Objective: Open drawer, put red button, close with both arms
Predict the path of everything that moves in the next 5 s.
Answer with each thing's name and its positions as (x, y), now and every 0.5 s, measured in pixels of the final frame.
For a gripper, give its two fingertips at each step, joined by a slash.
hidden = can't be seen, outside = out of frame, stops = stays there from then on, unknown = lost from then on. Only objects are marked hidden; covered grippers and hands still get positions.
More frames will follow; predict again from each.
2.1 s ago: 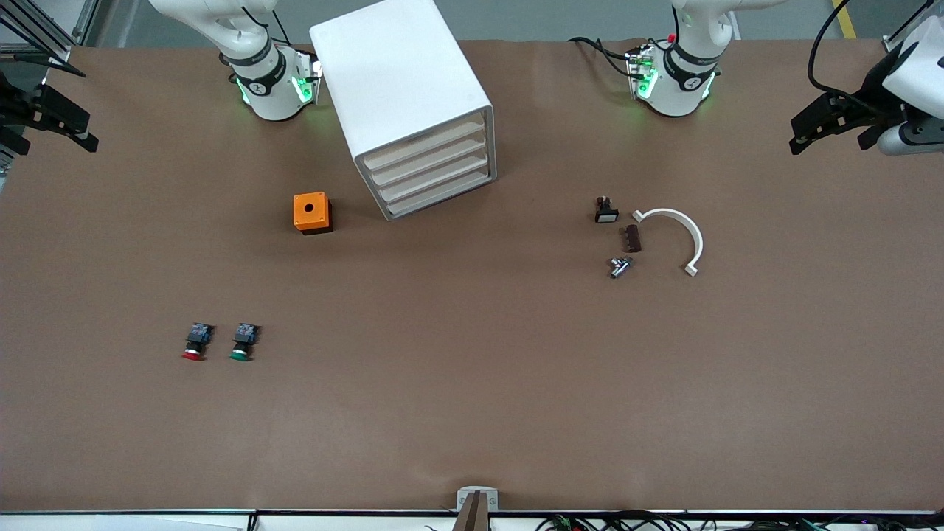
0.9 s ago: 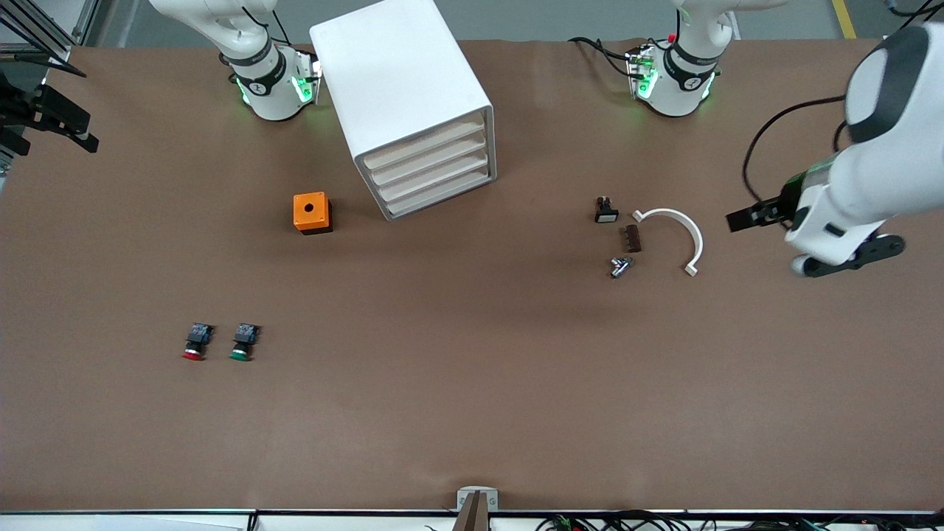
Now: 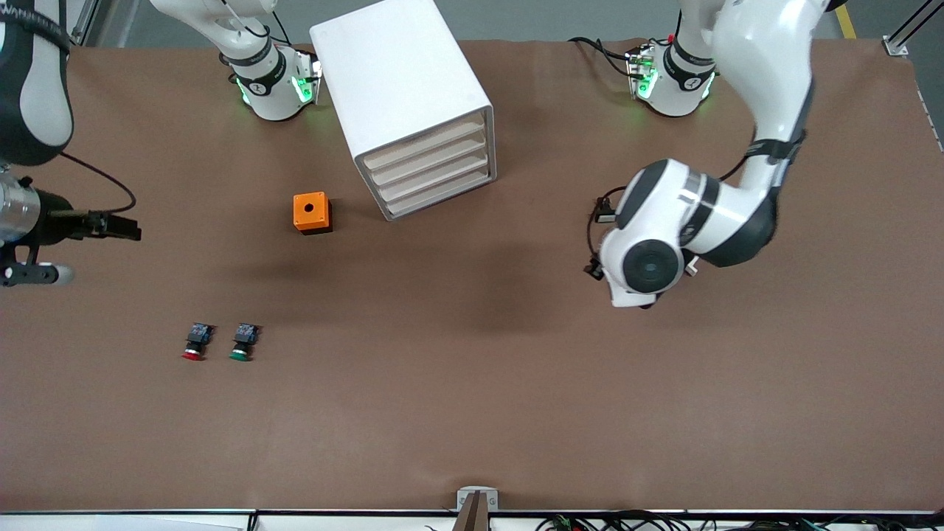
red push button: (196, 342) (196, 342) (196, 342) (196, 342) (196, 342) (195, 340) (215, 321) (290, 272) (365, 224) (400, 218) (427, 220)
white cabinet drawer: (410, 117) (410, 117) (410, 117) (410, 117) (410, 117) (416, 129) (431, 163) (436, 176) (442, 188) stops
robot's left gripper: (597, 254)/(624, 219) (525, 221)/(534, 184) (480, 196)/(475, 166) (454, 173)/(446, 151) (442, 160)/(437, 145) (439, 161)/(438, 157) (468, 209)/(466, 205) (484, 243)/(480, 222) (517, 270)/(509, 231) (558, 286)/(556, 241) (587, 297)/(599, 250)
robot's right gripper: (84, 233)/(138, 234) (114, 297)/(160, 300) (147, 326)/(184, 336) (170, 329)/(204, 339) (181, 328)/(211, 337) (196, 331)/(211, 335) (193, 309)/(208, 315) (251, 250)/(265, 262) (373, 205)/(384, 220) (434, 200)/(444, 214) (459, 206)/(468, 220)

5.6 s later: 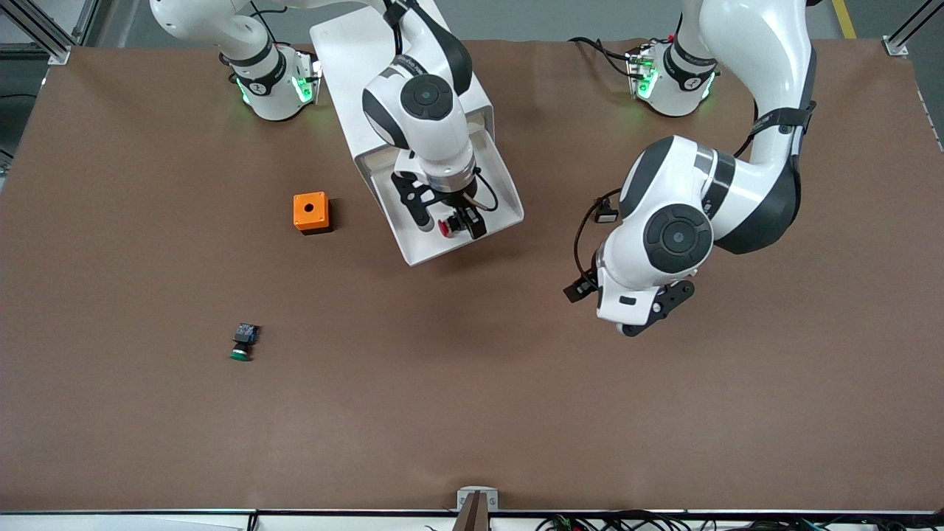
red push button: (459, 221) (459, 221) (457, 219) (450, 208) hidden hidden (426, 150) stops
white cabinet drawer: (443, 190) (443, 190) (442, 188) (433, 169) (413, 123) stops
robot's left gripper: (578, 287)/(617, 258) (524, 281)/(566, 265) (474, 266)/(514, 254) (445, 236)/(483, 222) (417, 199)/(453, 184) (405, 183)/(441, 166) (432, 225)/(465, 202) (547, 304)/(579, 273) (656, 312)/(695, 282) (742, 270)/(794, 250) (788, 211)/(849, 197)
robot's right gripper: (459, 205)/(476, 232) (371, 224)/(407, 253) (223, 257)/(270, 270) (108, 241)/(157, 249) (74, 235)/(128, 242) (59, 228)/(117, 233) (32, 196)/(93, 194) (37, 177)/(100, 172) (37, 163)/(100, 158) stops

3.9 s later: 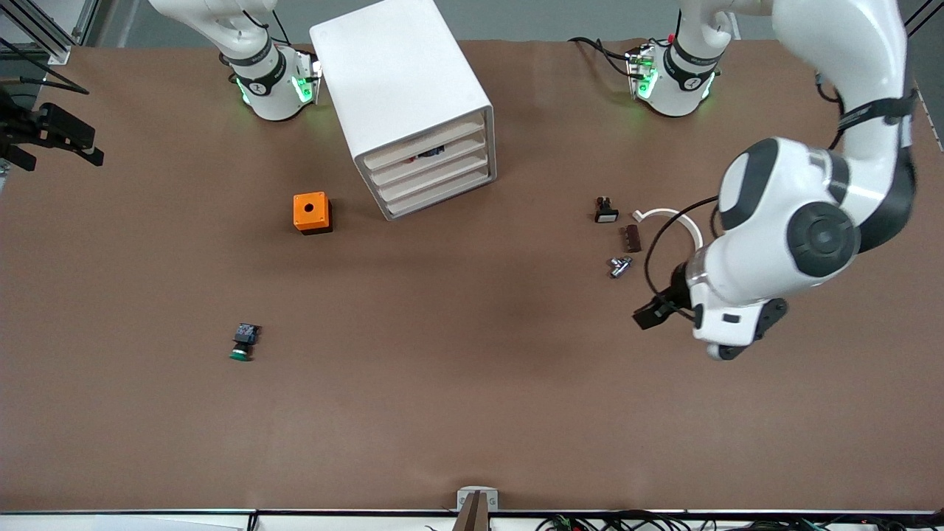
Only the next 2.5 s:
robot's left gripper: (643, 314)/(680, 283) (730, 278)/(781, 257) (783, 220)/(843, 206) (803, 169)/(867, 160) stops

